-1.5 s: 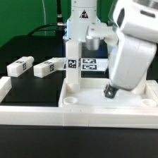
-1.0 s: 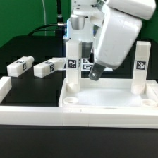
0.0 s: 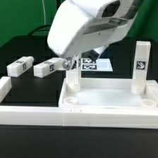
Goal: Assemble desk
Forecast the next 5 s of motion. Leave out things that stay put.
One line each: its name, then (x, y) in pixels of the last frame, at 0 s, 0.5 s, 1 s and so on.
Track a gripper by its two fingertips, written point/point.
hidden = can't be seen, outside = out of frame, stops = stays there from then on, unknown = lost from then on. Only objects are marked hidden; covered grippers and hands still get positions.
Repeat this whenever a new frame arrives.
gripper: (70, 66)/(91, 59) (66, 64)/(93, 62) (15, 62)/(47, 59) (12, 61)/(43, 58) outside/(23, 58) outside/(24, 60) (8, 56)/(29, 62) (14, 58)/(33, 63) (17, 56)/(35, 60) (17, 54)/(36, 58) (22, 56)/(41, 59)

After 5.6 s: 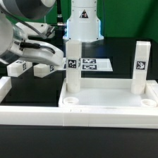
white desk leg: (48, 67) (48, 67) (48, 67) (48, 67) (49, 68) (48, 64) (46, 57) (46, 54) (42, 56) (37, 61) (39, 53)
gripper: (27, 60)/(47, 63) (30, 64)/(50, 67) (30, 65)/(50, 68) (33, 68)/(52, 72) (38, 69)/(47, 71) (38, 69)/(46, 71) (33, 58)/(42, 60) (34, 56)/(43, 57) (30, 53)/(40, 54) (24, 54)/(35, 55) (27, 41)/(39, 41)

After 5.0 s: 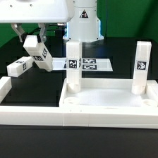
white desk leg: (39, 53) (37, 51) (35, 53) (44, 57) (68, 56) (93, 55) (98, 56) (129, 59) (136, 61) (157, 61) (157, 67)
gripper: (27, 41)/(39, 41) (26, 40)/(38, 40) (28, 33)/(41, 34) (39, 37)/(53, 38) (59, 32)/(75, 33) (88, 31)/(105, 32) (91, 31)/(107, 32) (126, 36)/(143, 36) (125, 34)/(141, 35) (152, 35)/outside outside

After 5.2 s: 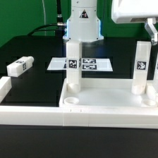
white desk leg: (157, 70) (157, 71) (157, 72) (157, 73) (156, 75) (155, 78) stops
gripper: outside (157, 43)/outside (154, 46)/outside (155, 47)/outside (153, 51)/outside (153, 54)/outside (144, 54)/outside (145, 41)/outside (142, 45)/outside (145, 50)/outside (139, 51)/outside

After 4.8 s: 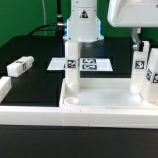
white desk leg: (155, 78) (155, 78) (155, 78) (154, 78) (153, 78) (152, 78) (152, 79) stops
gripper: (141, 51)/outside (139, 51)/outside (143, 55)/outside (151, 55)/outside (150, 54)/outside (148, 55)/outside (152, 56)/outside (146, 55)/outside (141, 56)/outside (138, 57)/outside (137, 58)/outside

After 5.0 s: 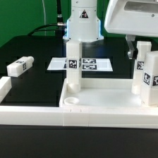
white desk leg: (153, 79) (153, 79) (153, 79) (153, 79) (152, 79) (150, 79) (148, 80) (147, 80) (147, 80) (150, 80) (150, 80)
white desk top: (109, 95) (109, 95) (109, 95) (109, 95) (109, 95) (108, 94) (106, 94) (106, 94) (106, 94) (107, 95) (107, 95)
gripper: (137, 58)/outside (136, 58)/outside (137, 59)/outside (139, 61)/outside (137, 63)/outside (144, 62)/outside (143, 61)/outside (141, 61)/(157, 63) (144, 61)/(156, 65) (148, 61)/(155, 65) (141, 58)/outside

